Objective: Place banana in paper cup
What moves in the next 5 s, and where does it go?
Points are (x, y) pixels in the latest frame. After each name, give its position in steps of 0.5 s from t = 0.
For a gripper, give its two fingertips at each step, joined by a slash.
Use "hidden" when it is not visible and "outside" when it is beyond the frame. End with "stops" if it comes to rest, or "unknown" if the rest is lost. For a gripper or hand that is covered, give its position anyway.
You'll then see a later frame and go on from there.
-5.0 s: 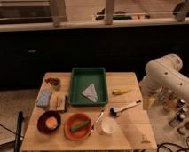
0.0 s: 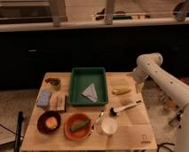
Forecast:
yellow banana: (121, 91) (121, 91) (121, 91) (121, 90) (121, 90) (120, 90) (120, 89) (120, 89) stops
robot's right gripper: (137, 93)/(128, 78) (136, 94)/(127, 79) (135, 94)/(126, 80) (134, 95)/(125, 80) (133, 96)/(125, 82) (133, 96)/(125, 82) (133, 97)/(125, 83) (132, 95)/(125, 85) (130, 92)/(128, 89) (129, 89)/(128, 87) (130, 89)/(127, 85)

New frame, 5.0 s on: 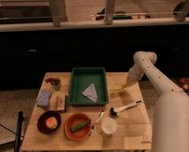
robot's right gripper: (130, 89)/(127, 85) (130, 88)/(127, 84) (133, 90)/(126, 81) (134, 91)/(125, 80) (136, 91)/(125, 78) (135, 94)/(124, 81) (134, 95)/(123, 82) (132, 96)/(123, 82) stops

